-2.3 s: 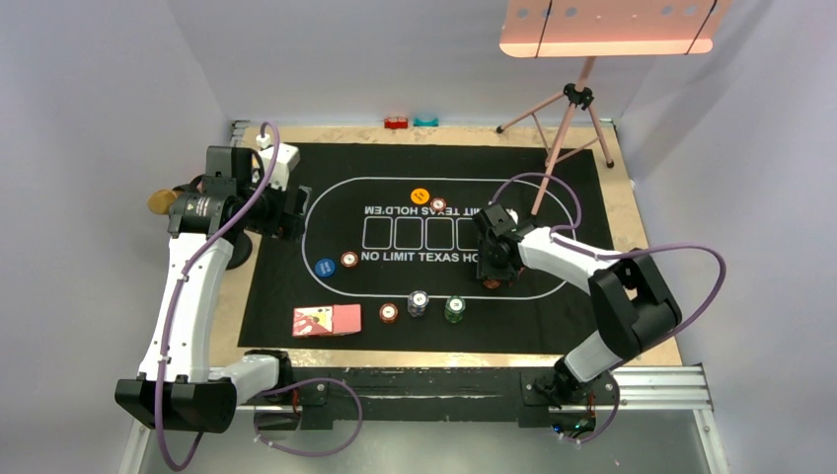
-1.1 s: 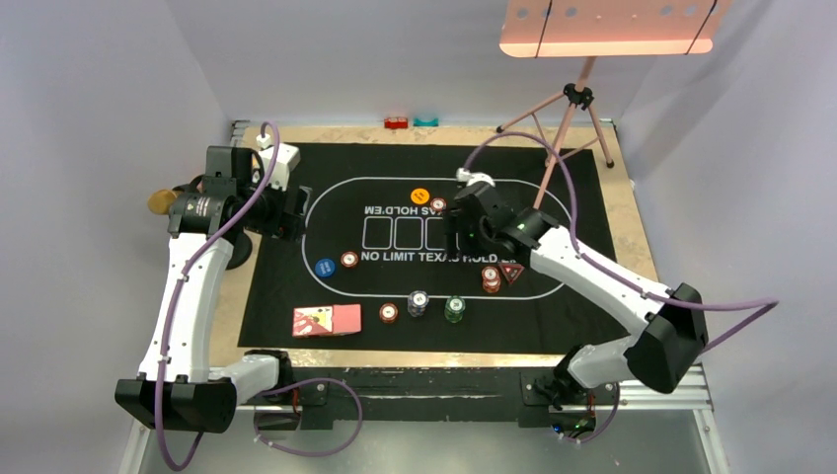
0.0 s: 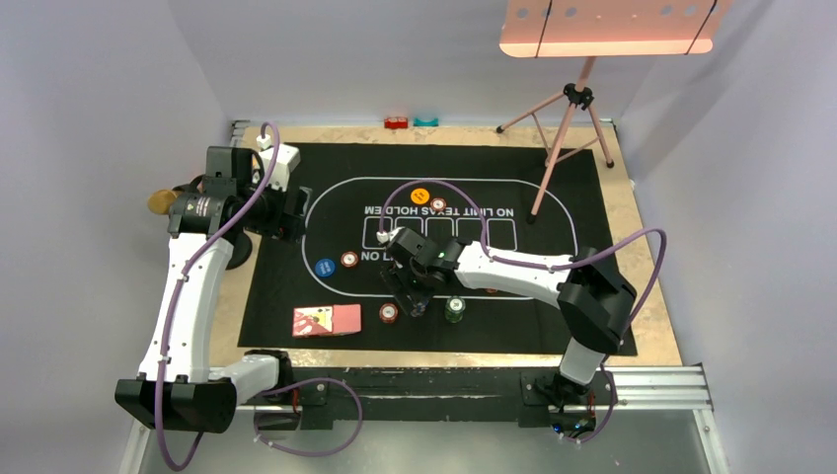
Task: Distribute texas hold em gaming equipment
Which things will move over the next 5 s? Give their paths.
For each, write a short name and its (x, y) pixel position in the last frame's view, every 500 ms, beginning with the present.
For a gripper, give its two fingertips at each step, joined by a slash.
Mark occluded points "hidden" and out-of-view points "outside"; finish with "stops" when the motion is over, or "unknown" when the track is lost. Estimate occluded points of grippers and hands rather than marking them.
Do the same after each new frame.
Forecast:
blue poker chip stack: (417, 300) (417, 299) (414, 291) (395, 282) (363, 280) (352, 279) stops
blue poker chip stack: (417, 302) (417, 302) (417, 302) (417, 302) (417, 302) (417, 302) (417, 302) (417, 302) (417, 302) (412, 310) (404, 322)
right gripper: (405, 310)/(430, 300) (409, 309)/(426, 299) (406, 299)/(423, 290) (386, 288)/(404, 279) (355, 286)/(372, 277) (343, 284)/(362, 275) (341, 282)/(367, 272) (358, 273)/(383, 263) (407, 302)/(433, 291) (403, 309)/(429, 297) (406, 310)/(428, 299)

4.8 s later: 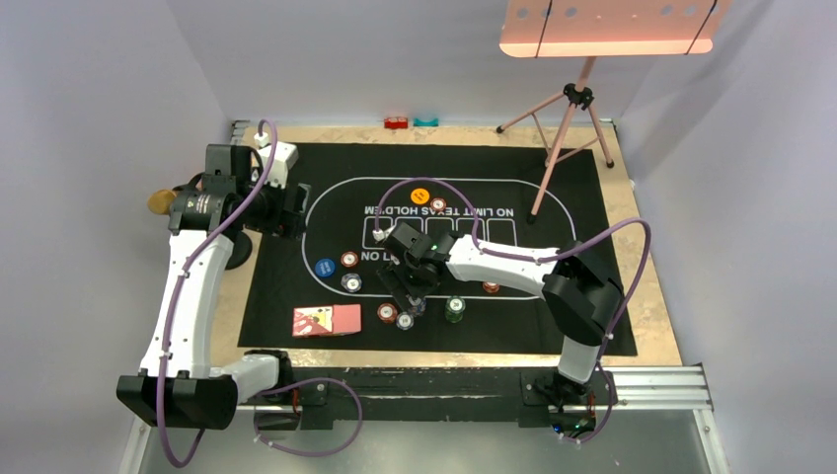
blue poker chip stack: (417, 305) (417, 305) (417, 305) (417, 305) (418, 303) (424, 280) (449, 209) (457, 203) stops
right gripper: (404, 309)/(429, 297) (408, 310)/(426, 301) (409, 309)/(426, 300) (409, 309)/(426, 300) (410, 306)/(427, 297) (416, 286)/(433, 278) (440, 212)/(458, 211) (447, 203)/(468, 203) (443, 200)/(472, 199) (436, 207)/(466, 205) (421, 257)/(450, 250)

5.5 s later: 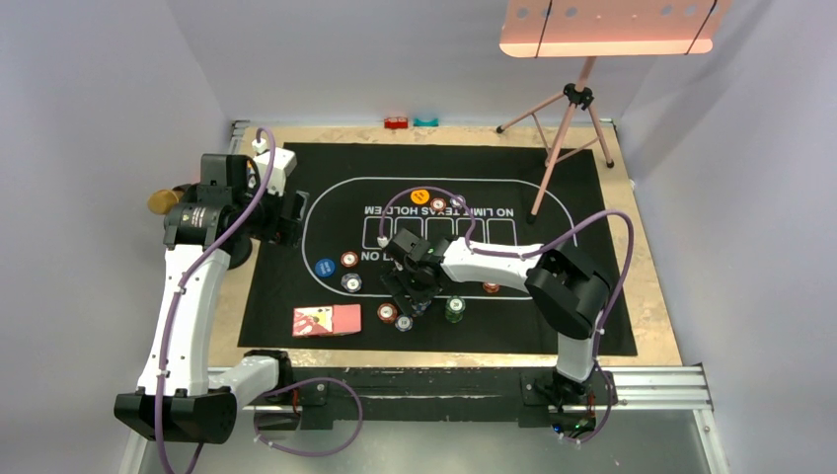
blue poker chip stack: (420, 302) (420, 302) (428, 292) (474, 270) (490, 302) stops
right gripper: (405, 310)/(433, 300) (412, 310)/(429, 302) (420, 297)/(437, 290) (464, 272)/(483, 269) (481, 300)/(500, 300) (481, 304)/(501, 305) (471, 296)/(503, 298) (448, 286)/(478, 284) (438, 307)/(469, 302) (441, 310)/(467, 305) (445, 311)/(464, 306)

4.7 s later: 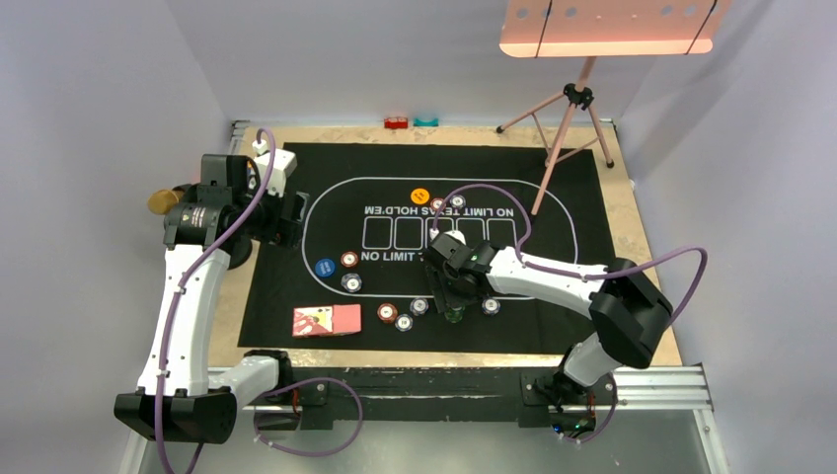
green poker chip stack: (455, 308) (454, 307) (439, 292) (404, 268) (389, 267) (375, 266) stops
right gripper: (442, 312)/(466, 306) (445, 310)/(464, 305) (430, 295)/(448, 290) (394, 272)/(413, 265) (380, 270)/(400, 263) (365, 268)/(386, 261) (360, 258)/(388, 251) (393, 269)/(422, 262) (438, 304)/(468, 297) (436, 308)/(467, 300) (444, 309)/(463, 302)

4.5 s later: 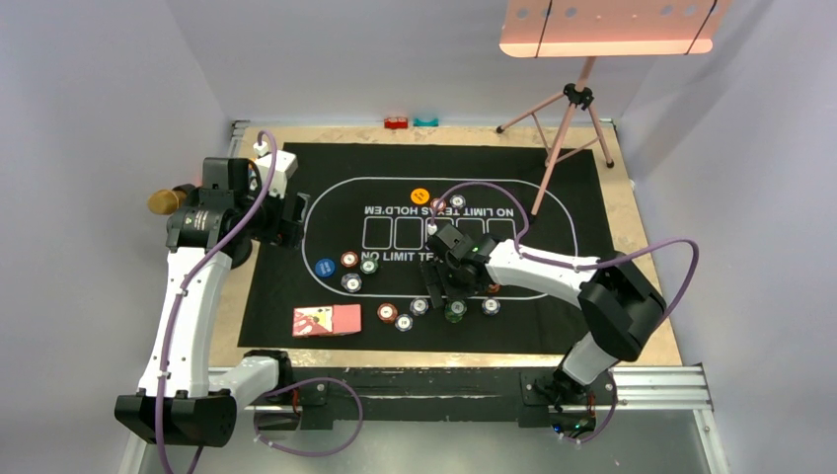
green poker chip stack: (455, 309) (455, 309) (452, 303) (448, 296) (445, 263) (441, 230) hidden hidden hidden (442, 223) (442, 223)
green poker chip: (455, 309) (455, 309) (453, 304) (451, 299) (446, 278) (442, 256) hidden hidden hidden hidden hidden
green poker chip: (455, 309) (455, 310) (461, 326) (467, 342) (468, 345) stops
green poker chip: (455, 309) (455, 310) (459, 319) (462, 329) stops
right gripper: (437, 308)/(467, 300) (444, 309)/(463, 302) (442, 302)/(460, 296) (439, 294)/(458, 289) (436, 259)/(455, 256) (433, 224)/(452, 222) (430, 236)/(452, 233) (427, 259)/(453, 253) (426, 282)/(456, 274) (438, 303)/(466, 297) (444, 312)/(464, 305)

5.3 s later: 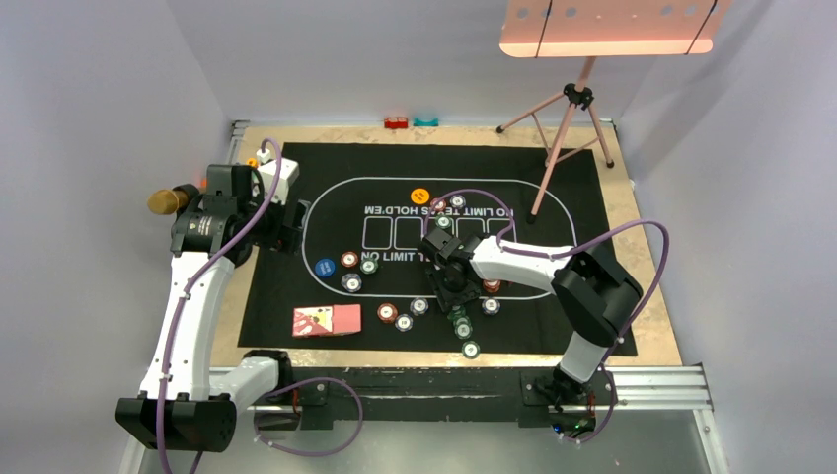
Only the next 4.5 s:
green poker chip stack: (455, 308) (466, 291) (509, 300) (517, 311) stops
red playing card box: (327, 319) (327, 319) (327, 319) (327, 319) (327, 319) (327, 319) (327, 319) (327, 319) (327, 319) (329, 303)
left gripper: (296, 246)/(280, 250) (296, 246)/(280, 250) (297, 248)/(281, 252) (298, 250)/(282, 254) (306, 263)/(290, 271) (325, 293)/(307, 310) (340, 308)/(322, 327) (343, 308)/(336, 329) (339, 306)/(339, 330) (341, 290)/(341, 314)
right gripper: (446, 312)/(464, 305) (456, 293)/(475, 288) (500, 298)/(519, 300) (506, 304)/(532, 309) (491, 292)/(523, 297) (464, 271)/(494, 271) (453, 260)/(483, 258) (459, 253)/(486, 251) (453, 249)/(478, 249) (422, 255)/(440, 250)

